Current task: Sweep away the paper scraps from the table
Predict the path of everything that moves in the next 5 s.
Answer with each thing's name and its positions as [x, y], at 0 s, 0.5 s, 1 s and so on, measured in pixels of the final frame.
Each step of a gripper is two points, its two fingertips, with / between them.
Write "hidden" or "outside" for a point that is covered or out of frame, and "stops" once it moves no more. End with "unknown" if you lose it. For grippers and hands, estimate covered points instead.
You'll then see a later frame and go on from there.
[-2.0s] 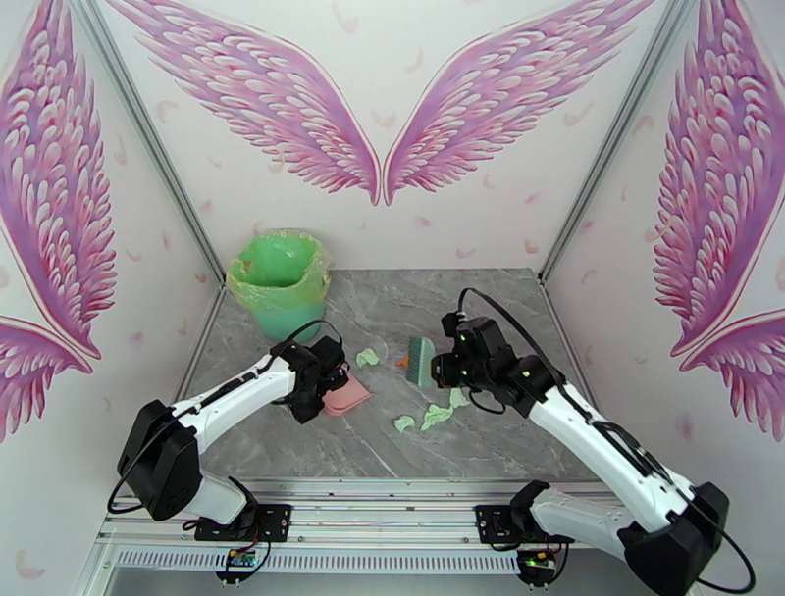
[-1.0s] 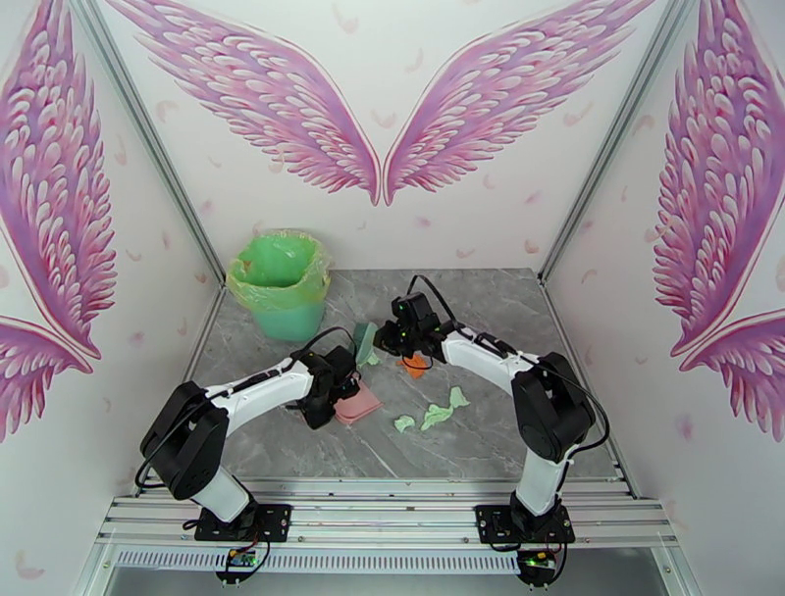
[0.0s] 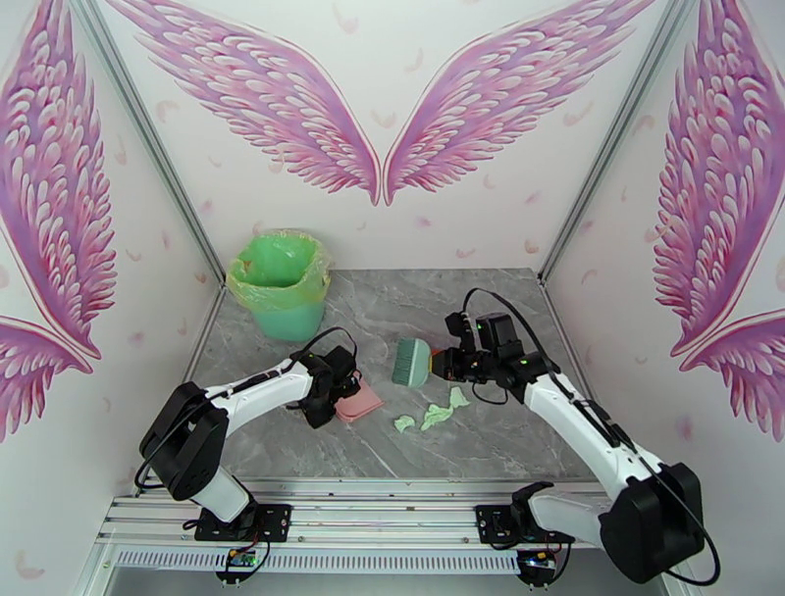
pink dustpan: [351, 403] [351, 403] [351, 403] [351, 403] [351, 401] [351, 400] [352, 399] [356, 395] [370, 404] stops
green hand brush: [417, 363] [419, 381] [421, 400] [422, 415] [420, 415] [417, 415] [417, 415] [417, 415] [417, 415] [421, 411] [406, 409]
left gripper: [323, 411]/[330, 418] [319, 406]/[332, 421] [315, 402]/[334, 423] [311, 399]/[336, 426] [308, 401]/[334, 429] [307, 398]/[331, 426] [307, 396]/[329, 423] [309, 392]/[332, 419] [316, 384]/[340, 411] [309, 390]/[340, 413] [305, 407]/[339, 423]
right gripper: [433, 367]/[433, 358] [435, 386]/[435, 377] [437, 405]/[437, 397] [439, 421]/[439, 412] [438, 421]/[438, 412] [435, 422]/[435, 413] [435, 422]/[435, 413] [435, 422]/[435, 413] [435, 421]/[435, 412] [439, 419]/[439, 410] [421, 416]/[421, 407]

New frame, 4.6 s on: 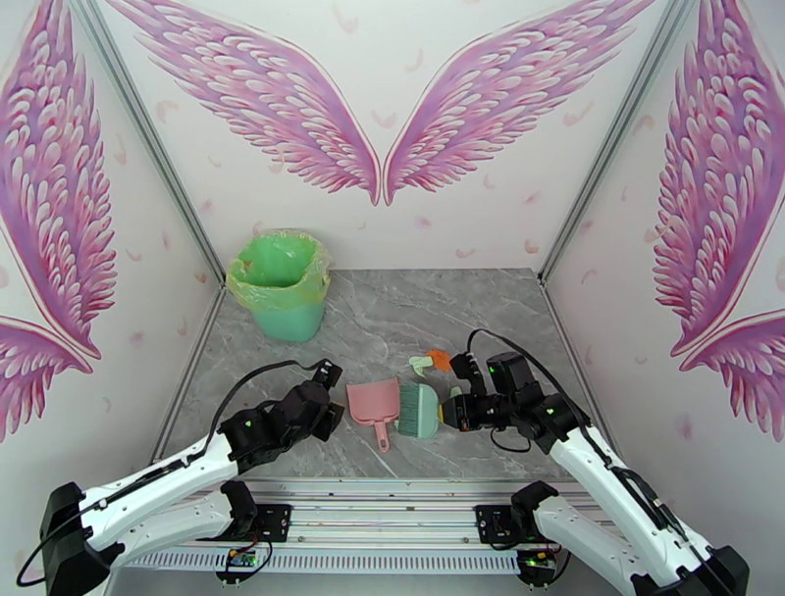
pink dustpan: [375, 406] [370, 403] [364, 401] [347, 392] [355, 392] [355, 392] [356, 392] [357, 392] [356, 390] stops
green hand brush: [422, 411] [402, 409] [383, 407] [367, 395] [383, 373] [397, 376] [405, 376] [408, 380] [408, 380] [416, 376] [429, 368]
left gripper: [308, 391]/[340, 413] [305, 411]/[339, 425] [302, 430]/[337, 437] [300, 434]/[339, 439] [304, 428]/[339, 438] [314, 418]/[345, 427] [320, 416]/[343, 424] [330, 412]/[344, 418] [333, 410]/[343, 416] [332, 407]/[342, 413] [330, 402]/[340, 409]
right gripper: [439, 418]/[439, 410] [416, 415]/[416, 407] [394, 412]/[394, 403] [377, 401]/[377, 392] [396, 386]/[396, 378] [411, 391]/[411, 383] [418, 392]/[418, 384] [421, 396]/[421, 387] [422, 396]/[422, 388] [430, 389]/[430, 380] [443, 376]/[444, 368]

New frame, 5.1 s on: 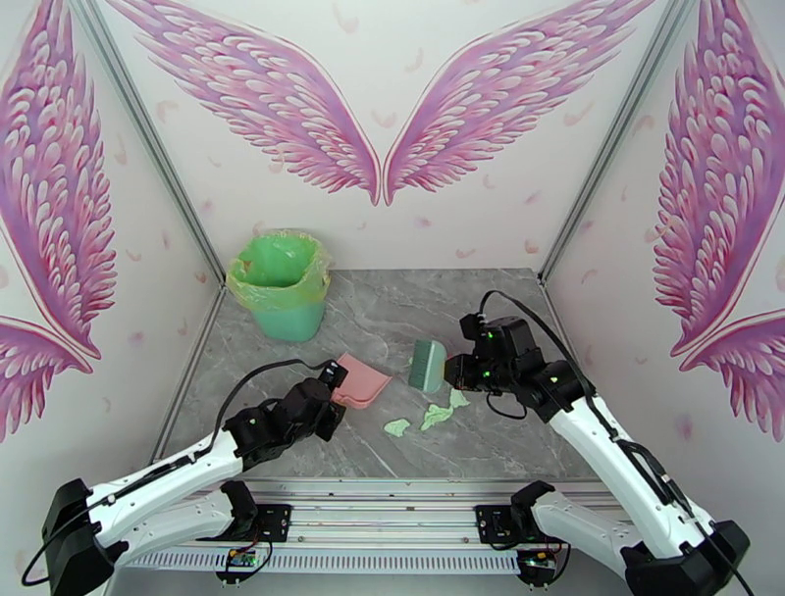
pink dustpan: [357, 384] [344, 383] [339, 384] [341, 385] [343, 387] [345, 388] [345, 389] [347, 391] [353, 398] [365, 418] [372, 427]
green hand brush: [432, 367] [418, 406] [420, 419] [433, 413] [443, 410] [447, 405] [455, 389] [466, 392] [462, 376] [470, 356] [468, 350]
small green paper scrap: [396, 428] [395, 426] [397, 415] [402, 399] [405, 386] [405, 386] [405, 386] [405, 386] [399, 386] stops
long green paper scrap: [435, 416] hidden hidden hidden [432, 411] [423, 397] [422, 391] stops
green paper scrap: [457, 397] hidden hidden hidden [457, 397] hidden hidden [450, 390] [439, 382] [433, 378] [433, 378]
left gripper: [330, 401]/[340, 408] [319, 400]/[328, 407] [315, 401]/[324, 408] [316, 402]/[325, 410] [317, 403]/[327, 411] [318, 404]/[328, 411] [319, 405]/[329, 412] [320, 406]/[330, 413] [326, 411]/[335, 419] [337, 427]/[345, 434] [345, 433]/[352, 441]
right gripper: [445, 374]/[446, 365] [430, 408]/[431, 400] [432, 420]/[432, 411] [444, 416]/[444, 407] [452, 413]/[452, 405] [451, 408]/[451, 400] [458, 395]/[458, 386] [466, 394]/[466, 385] [463, 379]/[463, 370] [469, 361]/[469, 353] [463, 354]/[465, 346]

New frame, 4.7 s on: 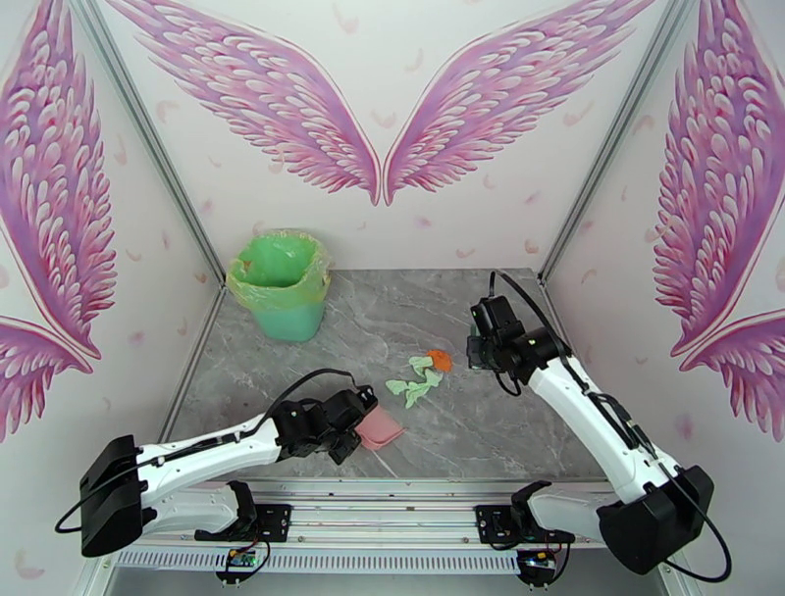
pink dustpan: [369, 428] [374, 426] [380, 425] [385, 421] [391, 416] [397, 410] [400, 409] [398, 394] [378, 350] [324, 289] [273, 253]
green hand brush: [478, 349] [461, 350] [444, 351] [432, 359] [422, 372] [412, 385] [414, 379] [455, 375] [469, 381] [457, 381] [446, 382]
orange paper scrap: [439, 361] [440, 361] [440, 362] [434, 370] [424, 383] [413, 397] [414, 395] [412, 379] [390, 334] [337, 270] [283, 235]
green paper scrap: [421, 364] [421, 364] [421, 364] [416, 372] [407, 385] [398, 398] [400, 394] [395, 379] [373, 337] [322, 276] [273, 243]
small green paper scrap: [396, 386] [396, 386] [396, 386] [395, 392] [392, 402] [389, 412] [389, 412] [385, 400] [365, 358] [314, 296] hidden
long green paper scrap: [416, 392] [416, 392] [416, 392] [413, 398] [408, 406] [403, 415] [404, 414] [402, 401] [381, 358] [331, 293] [282, 255]
green paper scrap: [433, 378] [433, 378] [433, 378] [430, 385] [424, 397] [419, 409] [418, 409] [417, 393] [399, 348] [348, 282] [296, 245]
left gripper: [342, 434]/[350, 441] [347, 433]/[354, 440] [352, 431]/[359, 438] [357, 428]/[364, 436] [363, 425]/[370, 432] [368, 421]/[376, 428] [370, 420]/[378, 427] [368, 409]/[375, 416] [348, 370]/[356, 378] [301, 310]/[310, 316] [257, 270]/[267, 275]
right gripper: [476, 356]/[476, 347] [454, 354]/[457, 346] [433, 351]/[438, 345] [420, 358]/[426, 352] [411, 370]/[417, 364] [402, 382]/[408, 376] [407, 377]/[414, 371] [454, 376]/[454, 369] [473, 388]/[472, 379] [464, 390]/[464, 382] [455, 390]/[455, 381]

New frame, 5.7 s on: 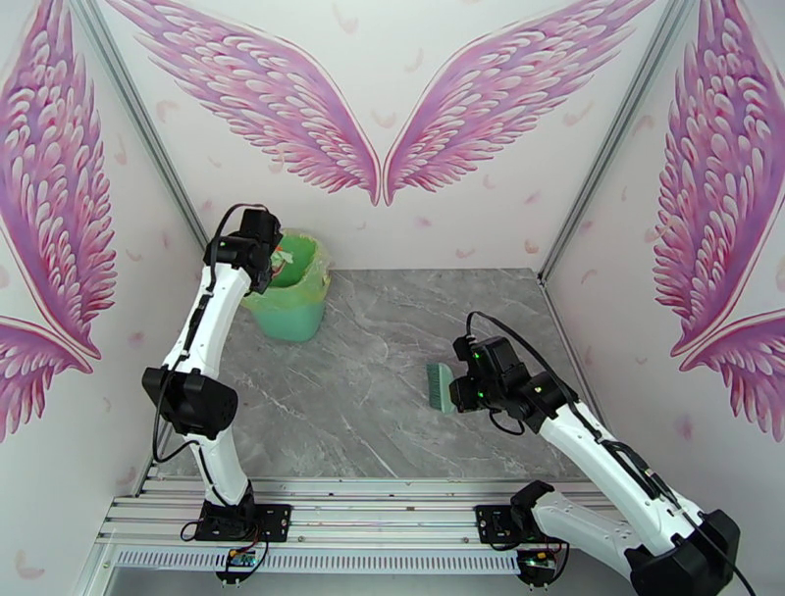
pink dustpan: [265, 259] [267, 253] [261, 249] [264, 241] [295, 273] [339, 337] [360, 365] [364, 369] stops
green hand brush: [444, 388] [445, 391] [445, 390] [445, 389] [446, 380] [447, 364] [450, 361] [452, 364] [453, 365] [455, 352] [448, 342]
left gripper: [256, 269]/[266, 271] [278, 264]/[286, 269] [273, 264]/[280, 270] [256, 264]/[265, 270] [272, 293]/[281, 300] [314, 345]/[322, 352] [334, 369]/[341, 376] [339, 375]/[346, 383] [335, 371]/[353, 388] [283, 361]/[318, 370] [237, 361]/[279, 358]
right gripper: [454, 396]/[454, 388] [455, 399]/[455, 390] [455, 399]/[455, 390] [455, 398]/[455, 389] [457, 389]/[457, 380] [459, 375]/[461, 366] [462, 372]/[465, 363] [464, 376]/[467, 367] [466, 376]/[469, 368] [467, 364]/[470, 356] [460, 358]/[465, 350]

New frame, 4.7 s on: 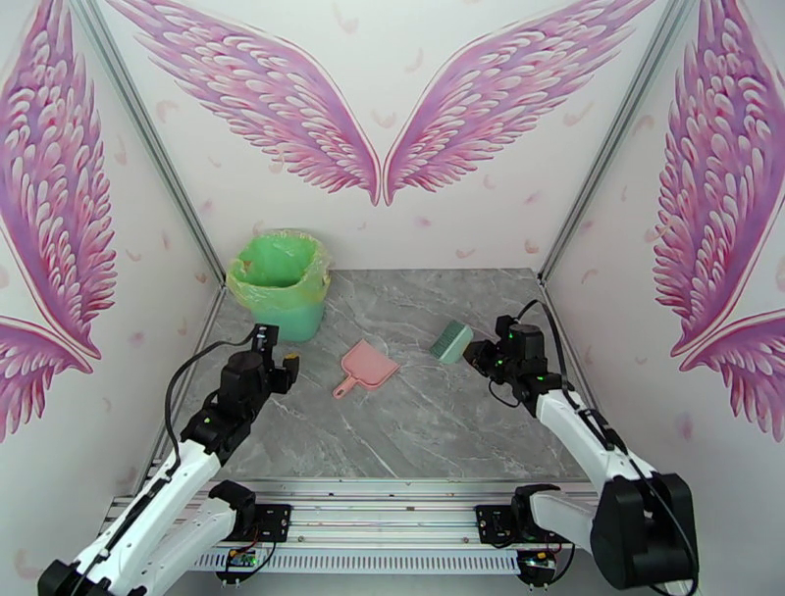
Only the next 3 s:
green hand brush: [455, 343] [443, 341] [440, 348] stops
left gripper: [251, 357]/[292, 357] [228, 364]/[271, 359] [224, 365]/[271, 358] [228, 357]/[275, 350] [233, 351]/[279, 346] stops
right gripper: [466, 356]/[470, 348] [456, 359]/[461, 352] [460, 364]/[473, 352] [485, 363]/[509, 350] [487, 355]/[533, 361] [475, 348]/[523, 352] [466, 345]/[513, 343]

